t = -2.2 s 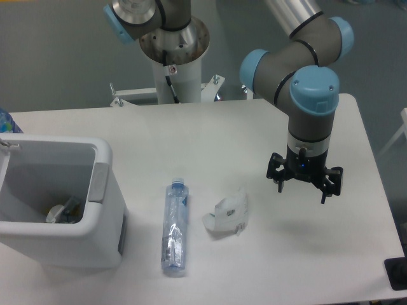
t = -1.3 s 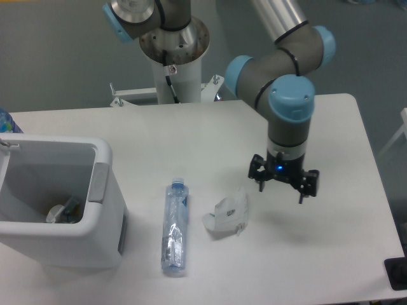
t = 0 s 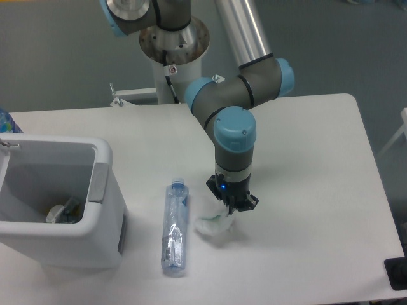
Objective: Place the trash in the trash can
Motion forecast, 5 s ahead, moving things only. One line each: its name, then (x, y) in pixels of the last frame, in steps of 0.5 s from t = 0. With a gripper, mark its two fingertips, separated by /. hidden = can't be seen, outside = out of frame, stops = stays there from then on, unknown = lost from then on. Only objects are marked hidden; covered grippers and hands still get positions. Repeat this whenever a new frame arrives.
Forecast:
crumpled white wrapper: (216, 224) (213, 235) (169, 219) (114, 201) (62, 188) hidden hidden hidden hidden hidden hidden
gripper: (232, 211)/(232, 211) (234, 227)/(234, 227) (212, 224)/(212, 224) (139, 191)/(139, 191) (73, 173)/(71, 172) (89, 175)/(42, 152) (199, 205)/(147, 193) (228, 251)/(184, 245) (212, 254)/(174, 248) (202, 254)/(166, 249) (197, 257)/(163, 252)

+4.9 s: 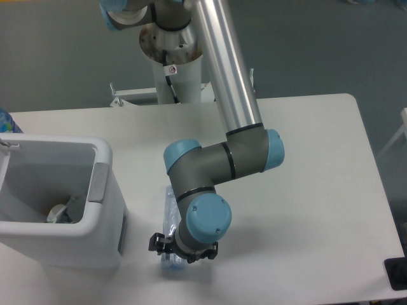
clear plastic bottle: (175, 228) (176, 228) (181, 231) (195, 238) (185, 232) (146, 219) (103, 207) (60, 195) (51, 193) stops
gripper: (196, 256)/(161, 251) (194, 265)/(172, 265) (188, 265)/(177, 265) (216, 279)/(203, 278) (213, 261)/(197, 258) (166, 239)/(146, 231) (64, 250)/(43, 241) (48, 245)/outside (70, 233)/(18, 199) (209, 238)/(158, 219) (288, 223)/(243, 214)

